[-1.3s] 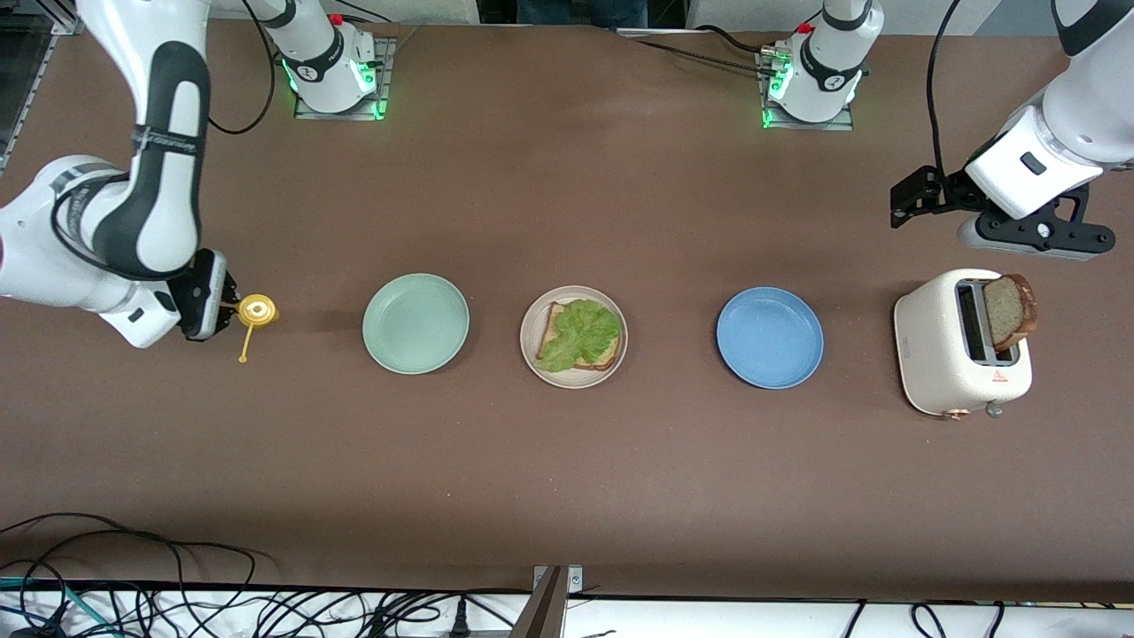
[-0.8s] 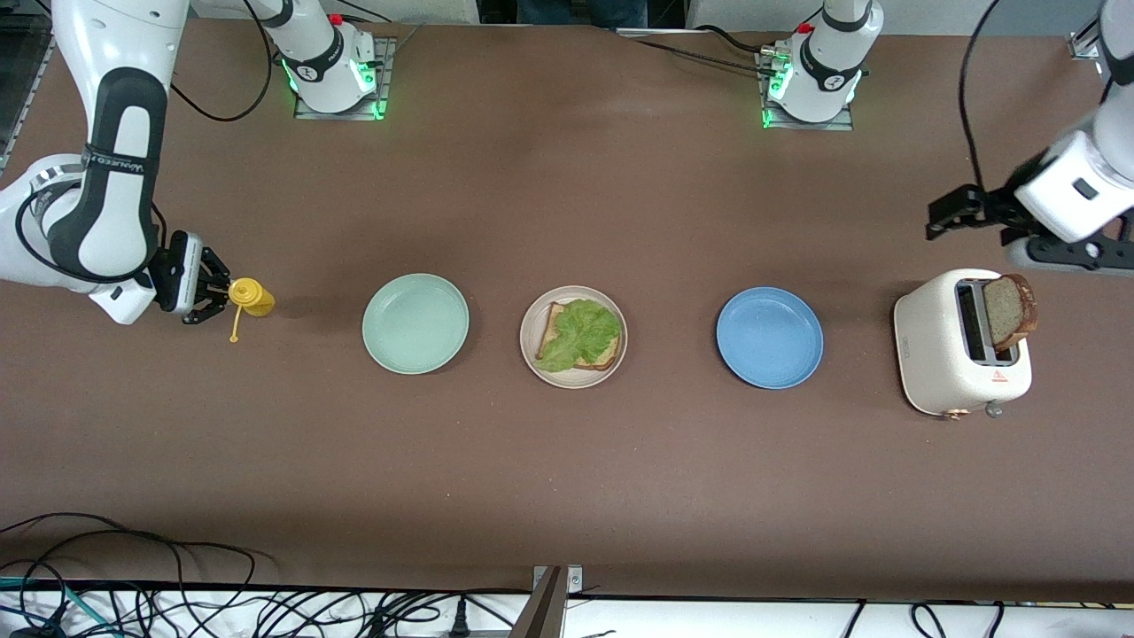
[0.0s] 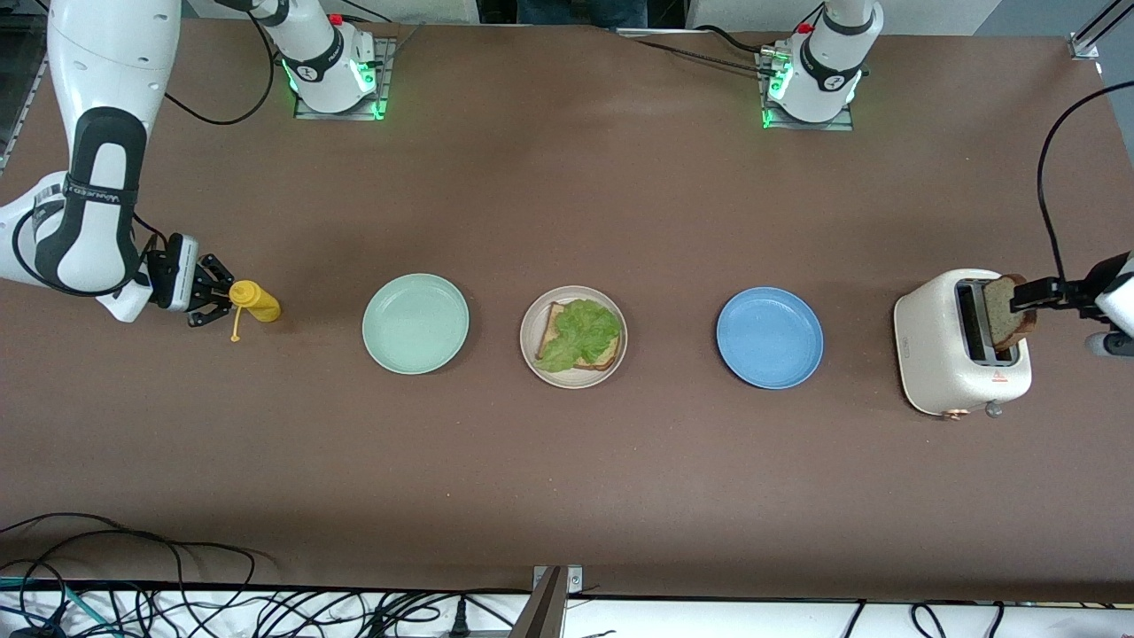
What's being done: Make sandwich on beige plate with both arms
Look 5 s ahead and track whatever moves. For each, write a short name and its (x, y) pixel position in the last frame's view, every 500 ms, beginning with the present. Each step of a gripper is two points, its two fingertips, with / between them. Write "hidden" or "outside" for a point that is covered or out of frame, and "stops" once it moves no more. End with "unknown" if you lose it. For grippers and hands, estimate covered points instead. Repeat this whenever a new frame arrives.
toasted bread slice: (1006, 312) (1006, 312) (1007, 312) (1016, 308) (992, 300) (953, 289) (915, 279) (820, 273) (716, 280) (631, 302) (582, 319)
robot's left gripper: (1014, 307)/(1078, 311) (1002, 315)/(1056, 318) (1008, 307)/(1026, 308) (1022, 303)/(1030, 304) (1055, 279)/(1061, 280) (1037, 267)/(1044, 268) (960, 264)/(965, 266) (808, 246)/(813, 248) (723, 273)/(727, 275) (645, 292)/(649, 294) (586, 318)/(589, 319)
robot's right gripper: (250, 303)/(251, 299) (250, 305)/(251, 296) (246, 318)/(251, 284) (210, 335)/(220, 294) (189, 365)/(201, 318) (186, 375)/(201, 324) (205, 379)/(222, 326) (203, 377)/(225, 326) (192, 358)/(231, 314) (152, 312)/(207, 292) (147, 301)/(207, 292)

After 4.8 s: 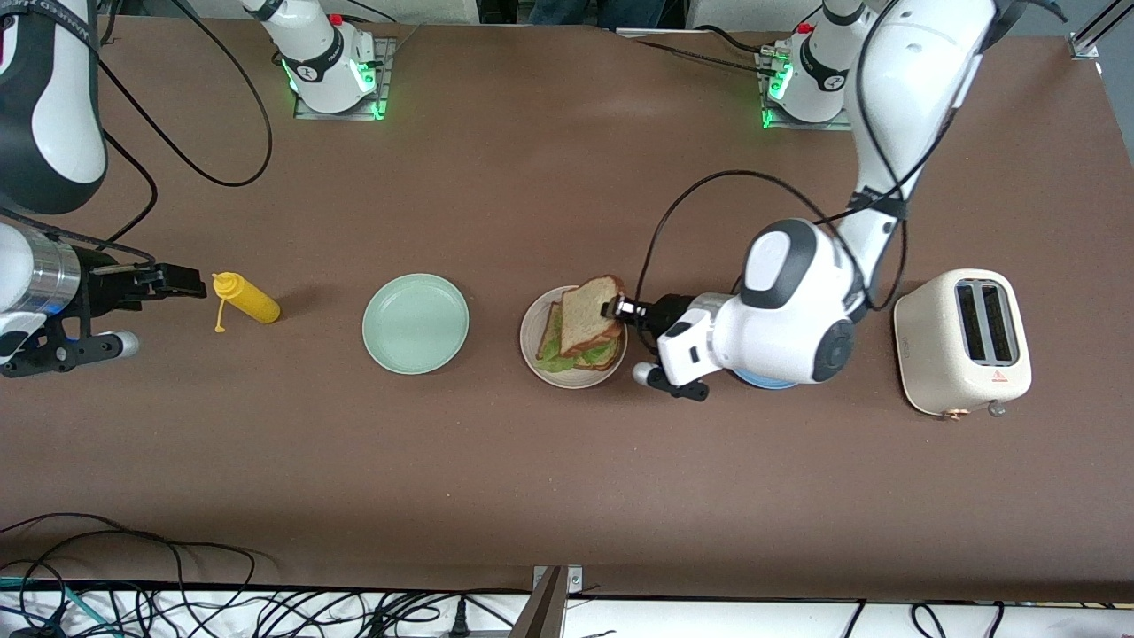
toasted bread slice: (590, 315) (573, 323) (567, 330) (574, 337) stops
robot's left gripper: (604, 308)/(608, 310) (578, 319)/(581, 320) (575, 318)/(594, 328) (585, 322)/(620, 341) (626, 330)/(663, 352) (711, 326)/(756, 353) (796, 315)/(858, 337) (867, 260)/(935, 274) (903, 230)/(975, 240) stops
robot's right gripper: (142, 303)/(200, 291) (143, 286)/(204, 279) (128, 278)/(193, 272) stops

